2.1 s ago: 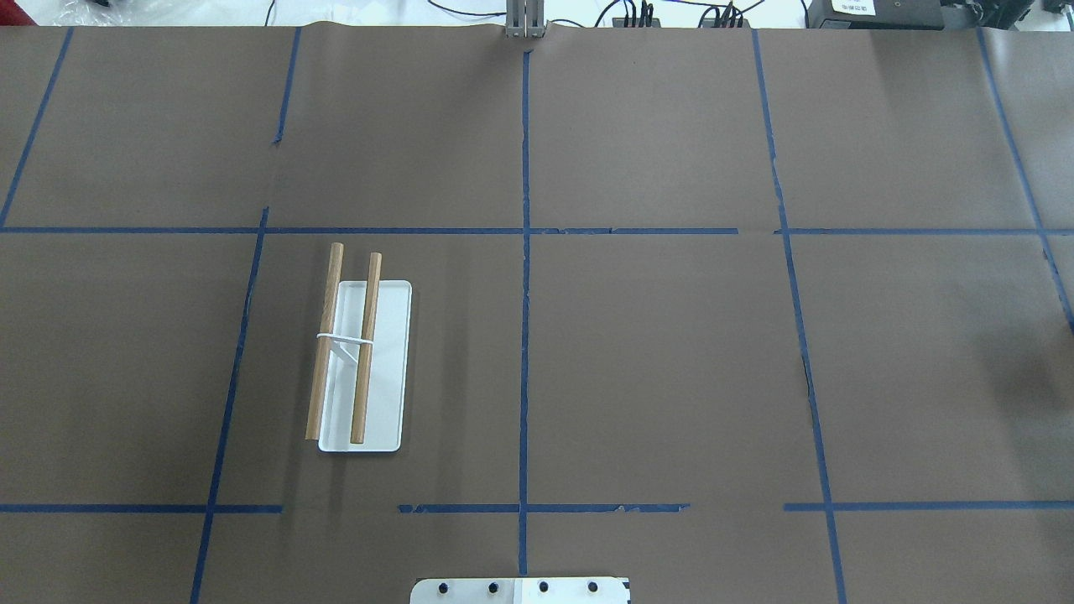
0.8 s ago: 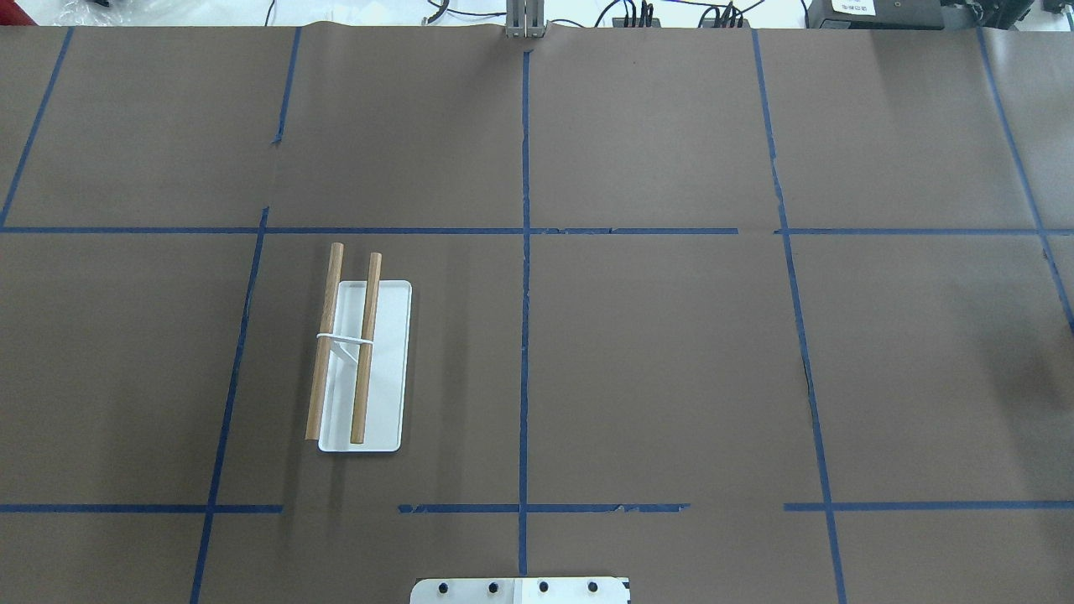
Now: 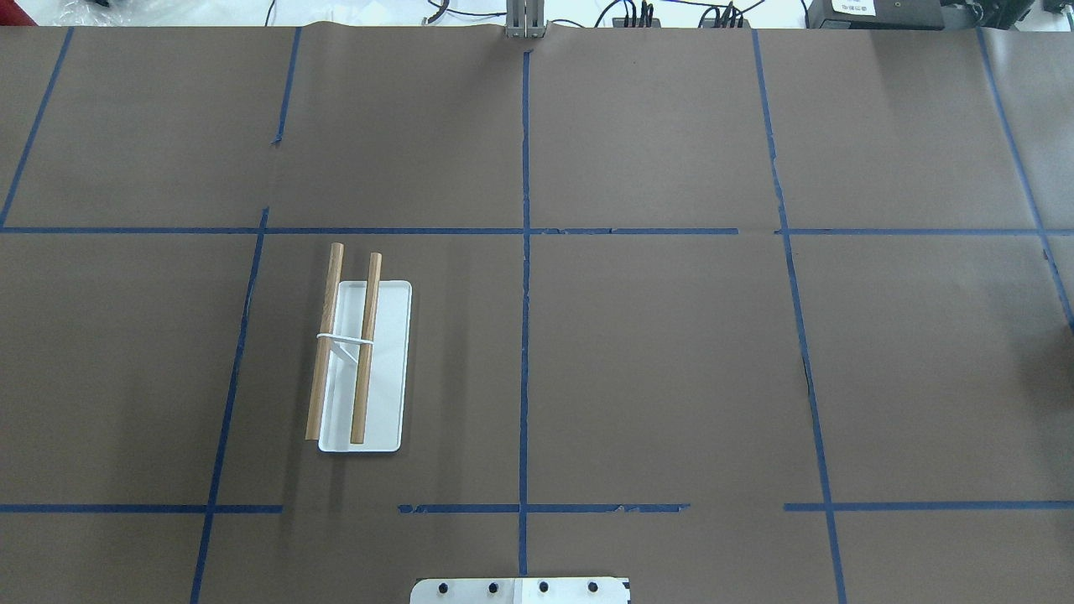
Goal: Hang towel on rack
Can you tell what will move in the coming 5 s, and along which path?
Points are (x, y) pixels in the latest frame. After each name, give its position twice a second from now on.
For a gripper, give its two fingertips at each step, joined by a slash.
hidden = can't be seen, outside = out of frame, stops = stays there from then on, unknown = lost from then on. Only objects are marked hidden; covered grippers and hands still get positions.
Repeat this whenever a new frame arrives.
purple towel: hidden hidden hidden hidden (1037, 275) (907, 254) (778, 233) (675, 263) (625, 243) (582, 220) (583, 208)
robot's left gripper: outside outside outside outside outside outside (27, 142)/(86, 132) (215, 193)/(275, 150) (355, 252)/(409, 181) (457, 298)/(500, 220) (506, 303)/(542, 221)
robot's right gripper: outside outside outside outside outside (1066, 152)/(1066, 152) (869, 136)/(869, 137) (724, 158)/(725, 159) (650, 133)/(650, 133) (618, 93)/(618, 94) (614, 88)/(614, 89)

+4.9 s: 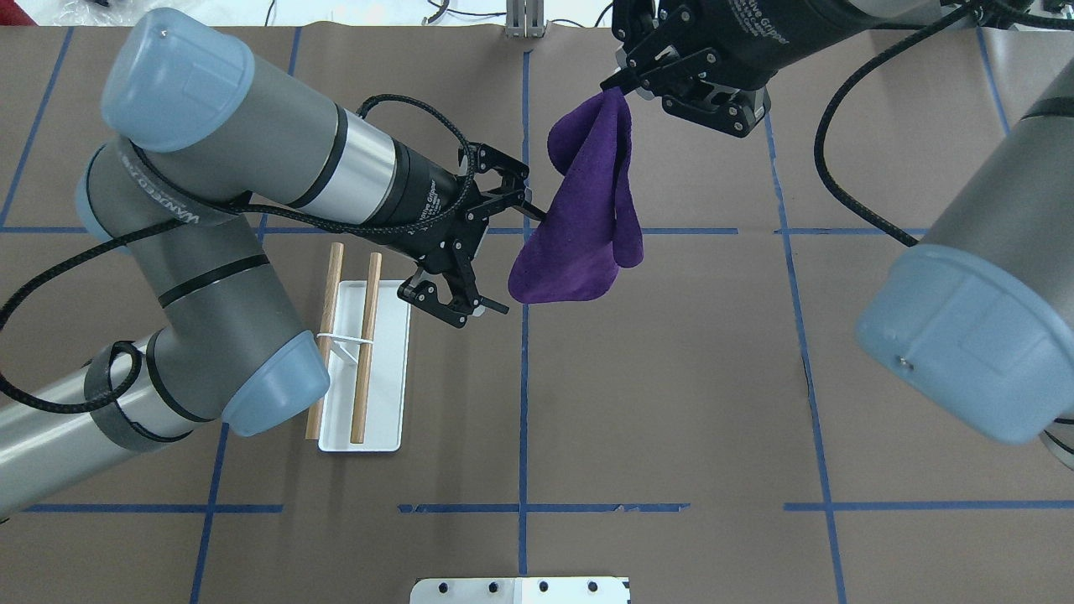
purple towel: (582, 208) (587, 211) (590, 216) (605, 209) (583, 222) (544, 244) (466, 295) (417, 307) (392, 306) (371, 302) (349, 299)
robot's left gripper: (503, 304)/(539, 222) (514, 301)/(549, 218) (532, 299)/(564, 222) (546, 291)/(563, 251) (546, 274)/(547, 272) (518, 232)/(519, 231) (456, 248)/(457, 247) (379, 262)/(380, 260) (305, 274)/(306, 273) (264, 291)/(266, 290) (254, 298)/(255, 297)
robot's right gripper: (614, 89)/(614, 89) (614, 86)/(614, 87) (617, 83)/(618, 84) (623, 76)/(623, 77) (655, 73)/(658, 77) (669, 110)/(711, 172) (701, 122)/(761, 200) (711, 130)/(772, 203) (717, 134)/(776, 205) (732, 139)/(792, 207) (744, 147)/(806, 210)

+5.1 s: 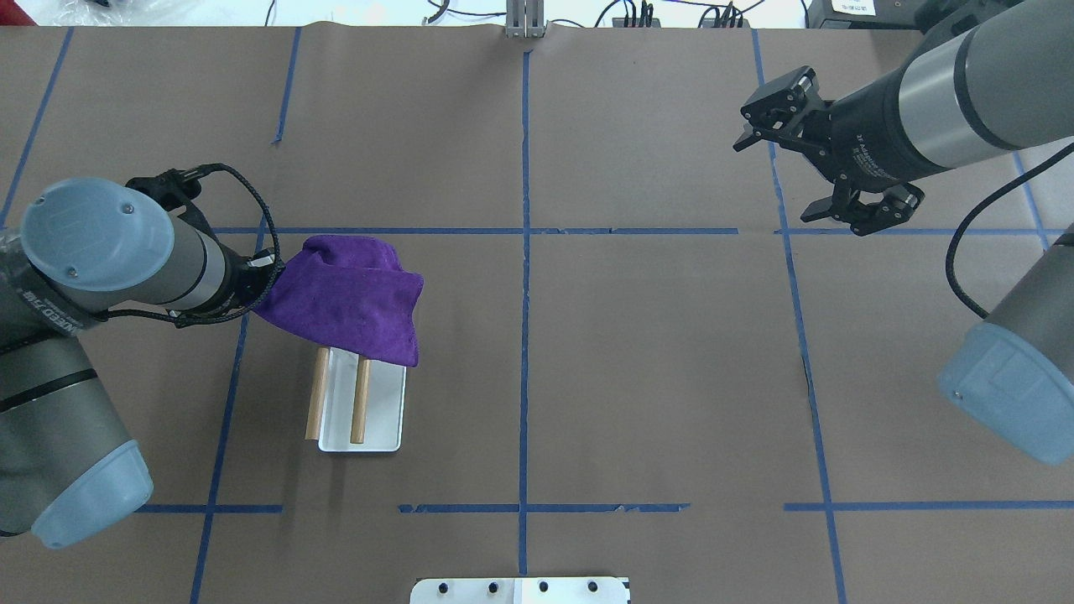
robot's left gripper: (253, 298)/(254, 297) (252, 301)/(261, 296) (218, 309)/(282, 277) (110, 225)/(187, 208) outside outside outside outside outside outside outside
robot's right gripper: (744, 147)/(806, 210) (744, 145)/(806, 209) (752, 148)/(815, 210) (831, 184)/(905, 222) (997, 206)/outside outside outside outside outside stops

